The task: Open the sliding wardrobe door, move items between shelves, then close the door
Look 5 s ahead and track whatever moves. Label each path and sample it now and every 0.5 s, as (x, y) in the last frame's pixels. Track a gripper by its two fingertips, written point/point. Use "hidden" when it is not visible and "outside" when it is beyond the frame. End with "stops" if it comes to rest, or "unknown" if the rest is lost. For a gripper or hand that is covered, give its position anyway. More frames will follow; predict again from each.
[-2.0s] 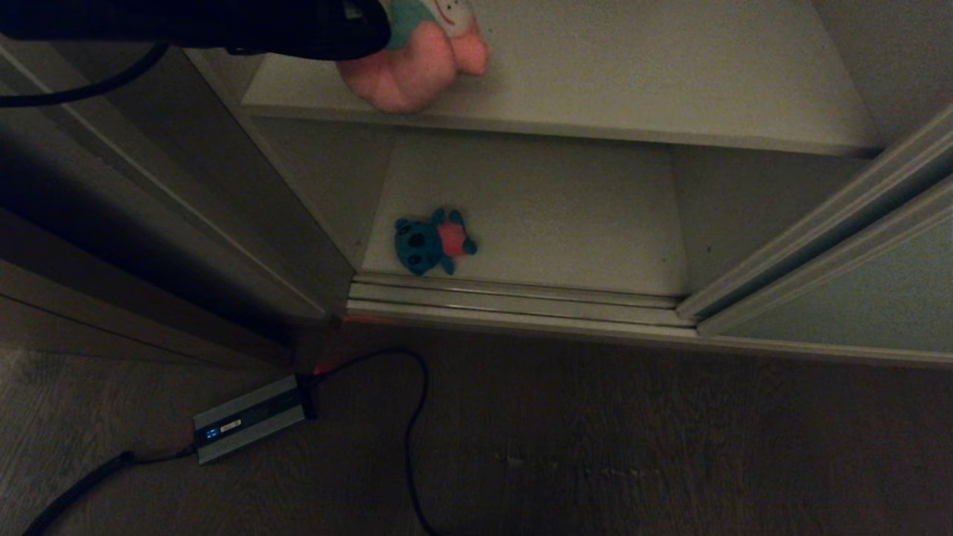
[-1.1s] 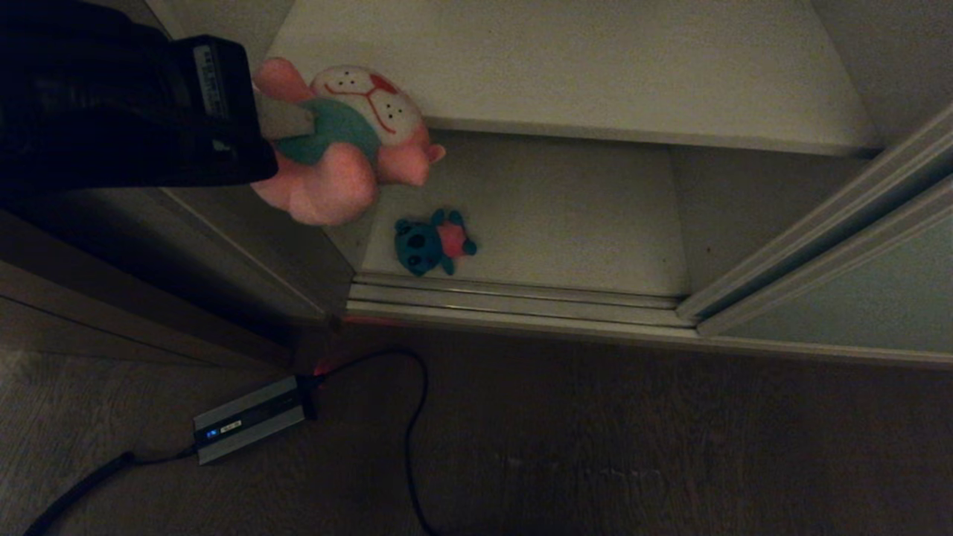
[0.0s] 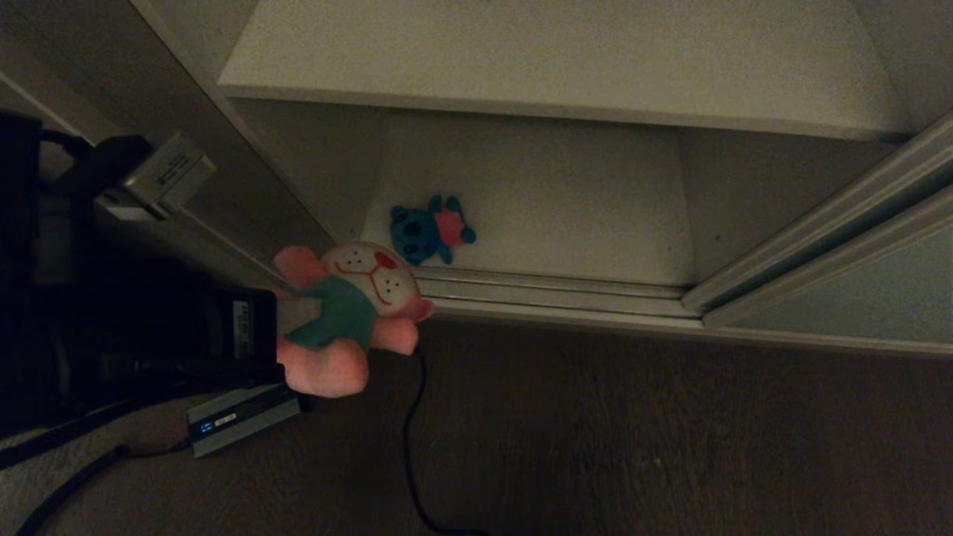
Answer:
pink plush toy with green shirt: (348, 316) (378, 307) (408, 298) (439, 294) (474, 246) (523, 167) (533, 136) (535, 120) (531, 108) (527, 104) (522, 103)
frosted sliding wardrobe door: (874, 283) (879, 275) (884, 268) (892, 258) (898, 251) stops
robot's left gripper: (292, 294)/(305, 296) (325, 280)/(337, 282) (358, 274)/(370, 276) (390, 278)/(403, 280) (442, 221)/(454, 222) (497, 138)/(509, 136) (500, 146)/(510, 144) (505, 137)/(515, 136) (493, 129)/(521, 127) (461, 86)/(523, 76) (418, 37)/(478, 25)

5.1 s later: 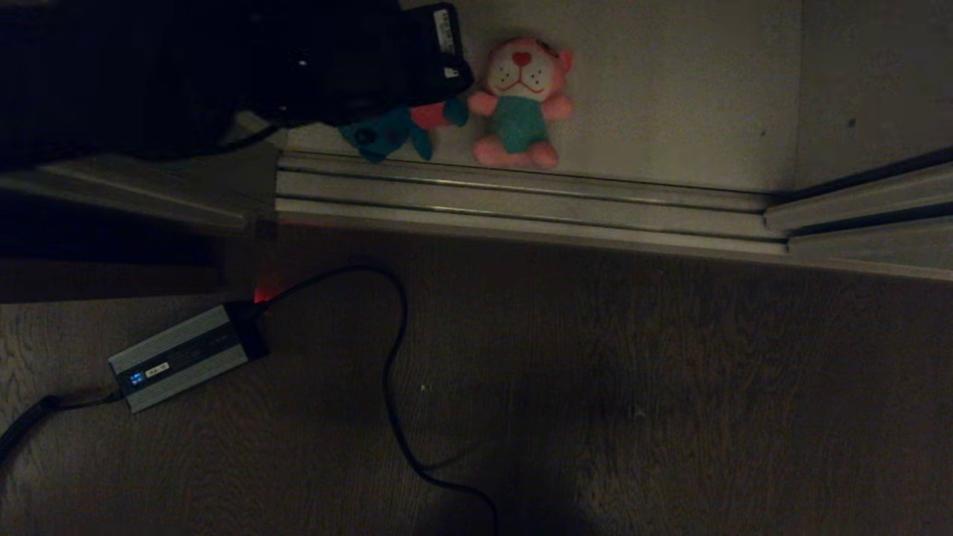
pink plush toy with green shirt: (521, 103) (521, 103) (521, 103) (521, 103) (521, 103) (521, 103) (520, 109) (516, 135) (512, 170) (510, 201) (509, 230)
frosted sliding wardrobe door: (899, 249) (899, 249) (899, 249) (899, 249) (899, 249) (899, 249) (898, 251) (892, 258) (884, 269) (878, 277) (874, 284)
robot's left gripper: (405, 53)/(454, 45) (268, 214)/(270, 214) (59, 381)/(60, 381) outside outside outside stops

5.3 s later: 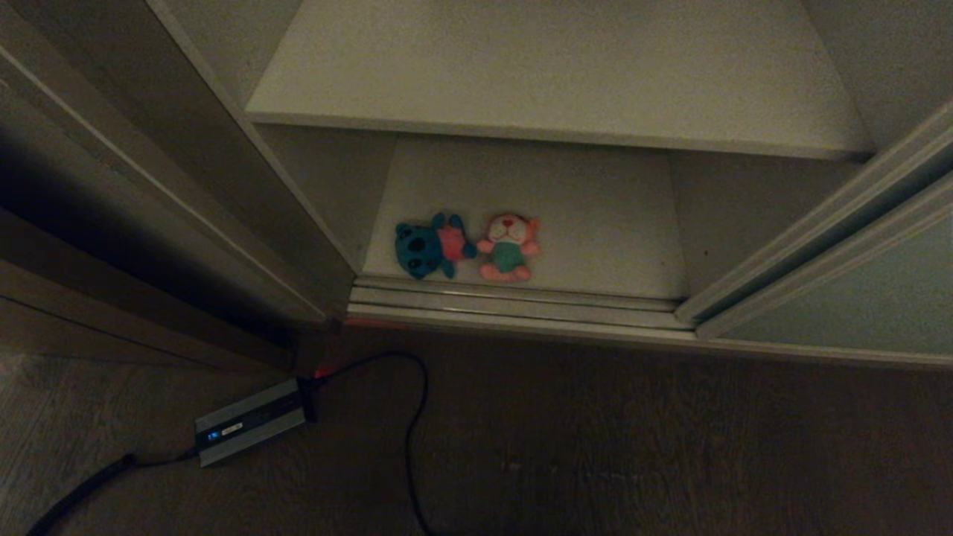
pink plush toy with green shirt: (508, 246) (507, 264) (507, 283) (506, 295) stops

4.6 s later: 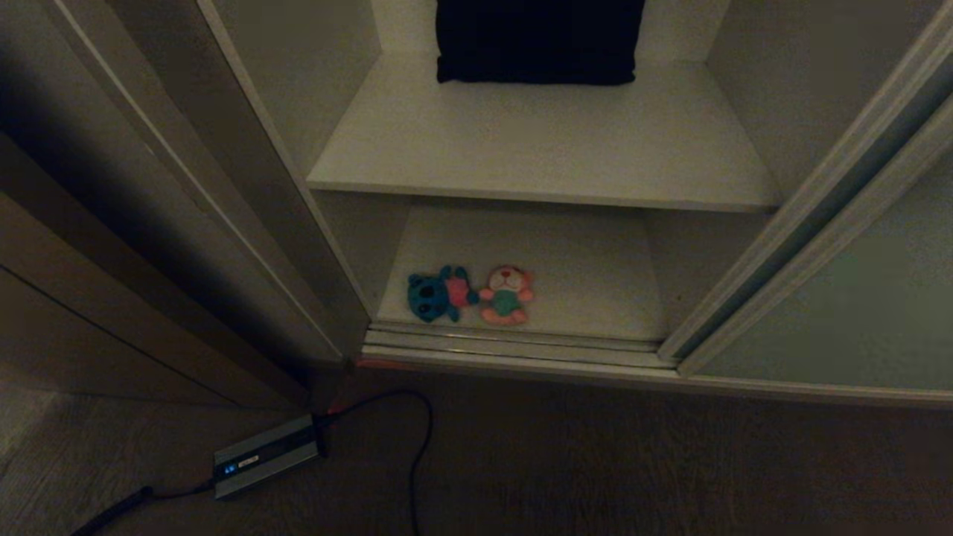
frosted sliding wardrobe door: (864, 283) (864, 283) (862, 281) (853, 267) (832, 241) (804, 221) (785, 212) (777, 209) (769, 207) stops
robot's right gripper: outside outside (944, 139)/(945, 140) (890, 136)/(891, 136) (792, 156)/(793, 156) (803, 194)/(804, 194) (843, 190)/(844, 191) (913, 176)/(915, 176) outside outside (887, 68)/(887, 69)

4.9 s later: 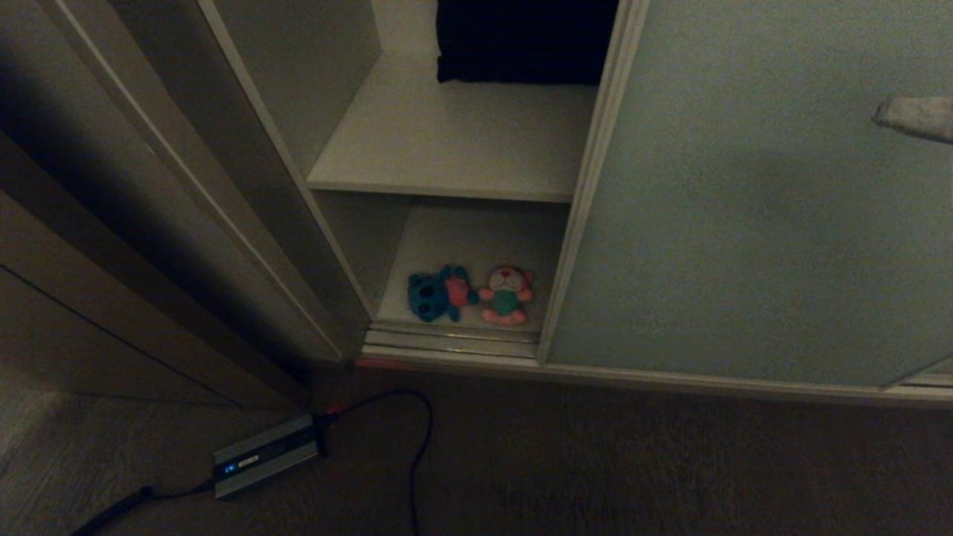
frosted sliding wardrobe door: (765, 205) (765, 205) (765, 205) (764, 205) (759, 203) (747, 199) (734, 194) stops
robot's right gripper: (909, 78)/(910, 79) (766, 82)/(767, 83) (657, 85)/(659, 85) (627, 80)/(628, 80) (617, 76)/(619, 76) (574, 73)/(576, 73) (593, 86)/(594, 86) (833, 159)/(834, 159) outside outside outside

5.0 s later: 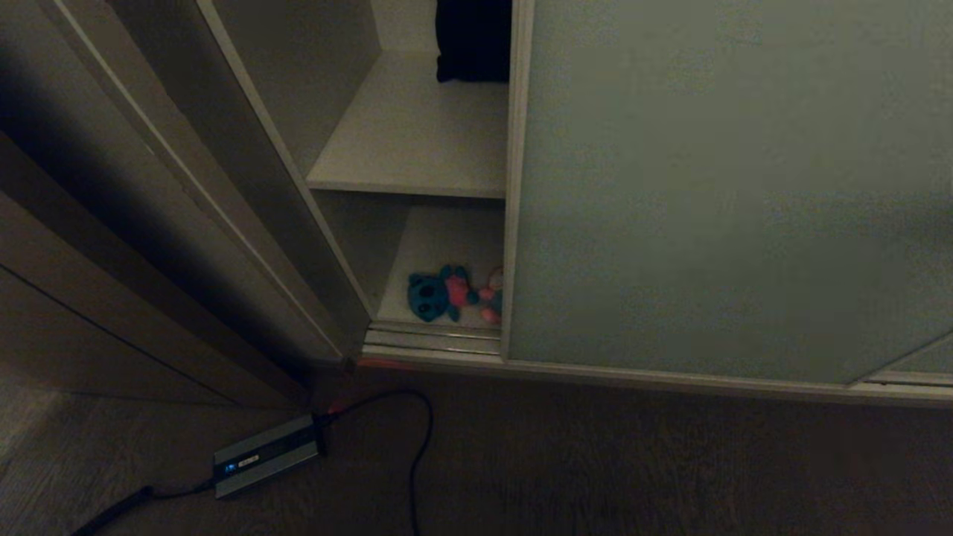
frosted sliding wardrobe door: (728, 191) (728, 191) (728, 191) (727, 190) (721, 188) (714, 186) (686, 181) (632, 172) (587, 165) (558, 160) (578, 164)

